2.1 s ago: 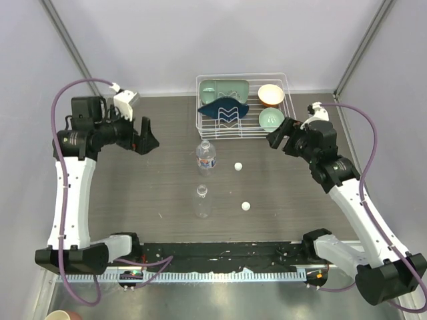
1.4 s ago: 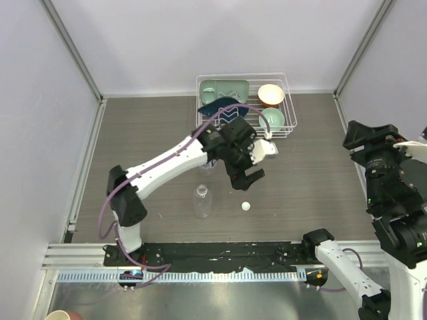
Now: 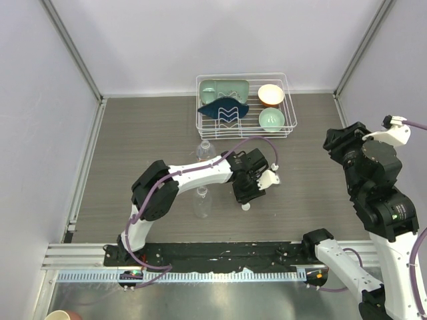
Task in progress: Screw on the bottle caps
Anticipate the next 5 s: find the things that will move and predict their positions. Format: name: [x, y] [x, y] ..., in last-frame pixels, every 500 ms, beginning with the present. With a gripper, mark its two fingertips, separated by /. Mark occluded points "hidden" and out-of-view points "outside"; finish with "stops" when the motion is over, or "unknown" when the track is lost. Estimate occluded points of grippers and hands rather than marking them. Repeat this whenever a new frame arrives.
white bottle cap with blue top: [246, 206] [246, 206] hidden hidden hidden hidden hidden hidden hidden [232, 134] [237, 129]
robot's left gripper: [243, 197]/[245, 204] [244, 199]/[245, 206] [247, 202]/[247, 202] [229, 137]/[229, 137] [223, 133]/[223, 133] [232, 127]/[232, 127] [233, 127]/[233, 127] [231, 126]/[231, 126] [229, 128]/[229, 128] [229, 129]/[229, 129] [213, 119]/[230, 142]
robot's right gripper: [329, 130]/[340, 137] [328, 131]/[339, 138] [327, 131]/[338, 139] [301, 117]/[310, 126] [247, 119]/[246, 132] [235, 117]/[230, 130] [230, 119]/[225, 130] [230, 122]/[227, 129] [229, 123]/[226, 129] [228, 125]/[226, 129] [235, 122]/[235, 125]

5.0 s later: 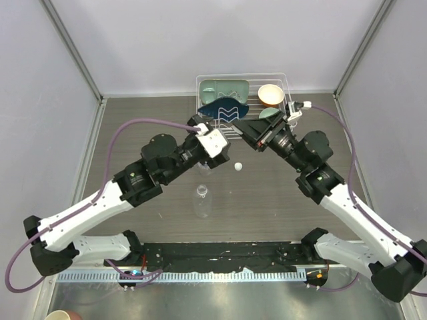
clear unlabeled plastic bottle: [202, 201] [202, 201] [202, 202] [202, 206] [207, 207] [213, 207] [220, 203] hidden [210, 185] [207, 192] [203, 197]
robot's left gripper: [214, 120]/[230, 142] [198, 160]/[207, 190] [194, 177]/[206, 198] [208, 188]/[211, 194] [236, 188]/[238, 196] [238, 206]/[237, 213] [244, 198]/[244, 221] [228, 170]/[230, 194] [220, 174]/[220, 197] [213, 186]/[211, 208] [204, 194]/[202, 212]
robot's right gripper: [234, 122]/[234, 126] [251, 120]/[256, 122] [261, 121]/[266, 124] [264, 126]/[269, 128] [275, 127]/[281, 129] [286, 125]/[293, 127] [289, 126]/[296, 128] stops

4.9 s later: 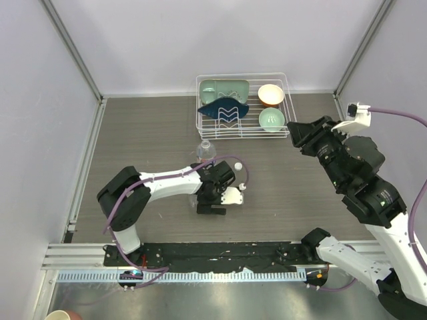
clear unlabeled plastic bottle: [204, 197] [199, 193] [208, 182] [216, 179] [219, 182] [218, 185] [217, 186] stops
white bottle cap with blue top: hidden hidden hidden hidden [218, 140] hidden hidden [211, 152] [213, 149] stops
robot's left gripper: [206, 192]/[204, 212] [199, 194]/[199, 209] [207, 164]/[214, 182] [224, 181]/[230, 194] [227, 185]/[231, 198] [227, 187]/[230, 201] [225, 186]/[228, 200] [224, 186]/[227, 199] [224, 187]/[227, 201] stops
robot's right gripper: [290, 123]/[297, 125] [288, 123]/[296, 125] [263, 102]/[271, 101] [240, 119]/[246, 115] [215, 141]/[220, 135] [210, 148]/[215, 141] [209, 151]/[213, 144] [206, 155]/[210, 148] [209, 150]/[213, 143] stops

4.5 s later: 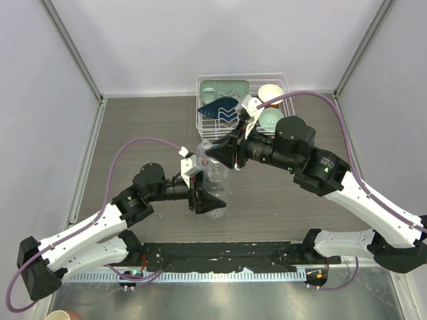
clear unlabeled plastic bottle: [216, 187] [214, 184] [212, 181] [211, 177] [211, 172] [210, 167] [210, 175] [209, 185] [208, 194] [209, 197] [209, 197]
white bottle cap with blue top: [213, 148] [212, 148] [211, 148] [211, 147] [212, 145] [213, 143] [211, 153] [208, 163] [206, 174] stops
robot's left gripper: [223, 189]/[226, 202] [222, 189]/[224, 202] [219, 184]/[223, 196] [217, 177]/[221, 190] [216, 169]/[222, 181] [215, 167]/[222, 179] [211, 155]/[220, 165] [220, 168]/[224, 183] [223, 195]/[218, 212] [223, 200]/[217, 216] [223, 200]/[217, 216]
robot's right gripper: [208, 150]/[213, 144] [210, 152]/[215, 145] [205, 150]/[210, 144] [206, 152]/[211, 146] [206, 147]/[213, 142] [205, 145]/[213, 141] [201, 155]/[213, 148] [220, 170]/[231, 150] [215, 185]/[216, 157] [208, 190]/[205, 165] [204, 185]/[201, 166]

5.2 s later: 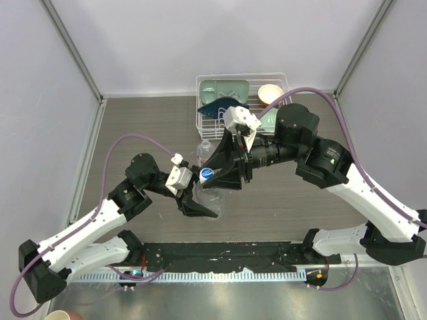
clear unlabeled plastic bottle: [209, 196] [210, 185] [211, 174] [208, 162] [205, 158] [205, 164] [207, 180] [209, 195] [211, 197] [212, 195] [211, 187]
white bottle cap with blue top: [207, 175] [207, 161] [208, 148] hidden hidden hidden hidden [208, 173] [210, 175] [209, 173] hidden
robot's left gripper: [224, 198]/[218, 215] [224, 190]/[221, 207] [220, 177]/[223, 190] [209, 163]/[217, 174] [207, 159]/[215, 170] [212, 159]/[219, 172] [222, 188]/[219, 204] [222, 199]/[216, 214] [224, 202]/[217, 217] [225, 200]/[218, 215] [226, 191]/[223, 206]
robot's right gripper: [203, 184]/[200, 170] [202, 175]/[201, 165] [201, 160]/[204, 151] [195, 143]/[204, 139] [196, 139]/[214, 134] [197, 166]/[214, 148] [221, 166]/[230, 142] [220, 182]/[217, 153] [209, 182]/[204, 158] [205, 181]/[200, 165] [203, 174]/[201, 164]

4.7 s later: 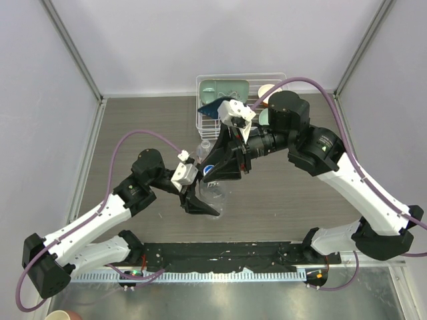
clear unlabeled plastic bottle: [212, 194] [210, 181] [208, 169] [206, 159] [210, 172] [212, 187] [211, 199] [211, 200] [211, 200] [211, 198] [211, 191]
robot's left gripper: [225, 197]/[220, 213] [225, 174]/[226, 189] [211, 157]/[219, 168] [204, 152]/[214, 162] [207, 153]/[215, 164] [224, 193]/[221, 208] [224, 207]/[217, 221] [224, 207]/[217, 221] [224, 206]/[217, 221] [225, 203]/[218, 218] [224, 197]/[219, 212]
robot's right gripper: [203, 178]/[200, 169] [201, 157]/[203, 148] [199, 137]/[205, 131] [194, 131]/[203, 128] [192, 132]/[216, 120] [225, 170]/[229, 143] [212, 188]/[205, 162] [208, 189]/[201, 166] [205, 182]/[201, 171] [204, 179]/[201, 169] [205, 173]/[202, 163]

